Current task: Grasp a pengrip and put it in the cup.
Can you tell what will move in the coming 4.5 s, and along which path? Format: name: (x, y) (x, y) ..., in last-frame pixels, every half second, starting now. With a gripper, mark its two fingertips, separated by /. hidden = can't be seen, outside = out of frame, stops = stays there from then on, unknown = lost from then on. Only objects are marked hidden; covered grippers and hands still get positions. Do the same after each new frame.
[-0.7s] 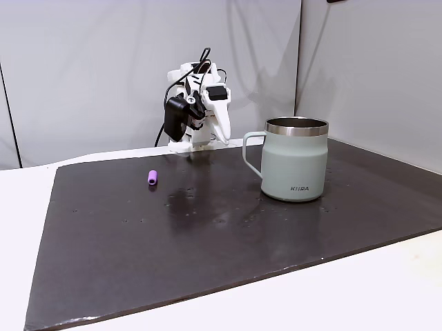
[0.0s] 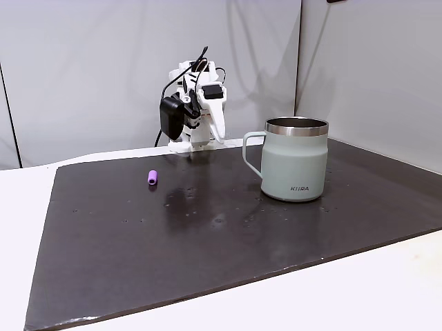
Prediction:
purple pen grip: (153, 177) (153, 177) (153, 177) (153, 177) (153, 177) (154, 178) (155, 177) (154, 160) (201, 110) (262, 82)
white robot gripper: (220, 143)/(223, 142) (190, 104)/(193, 104) (163, 112)/(168, 112) (147, 128)/(162, 129) (146, 146)/(172, 148) (146, 169)/(169, 171) (149, 179)/(163, 181) (148, 162)/(159, 164) (195, 114)/(207, 115) (256, 87)/(270, 84)

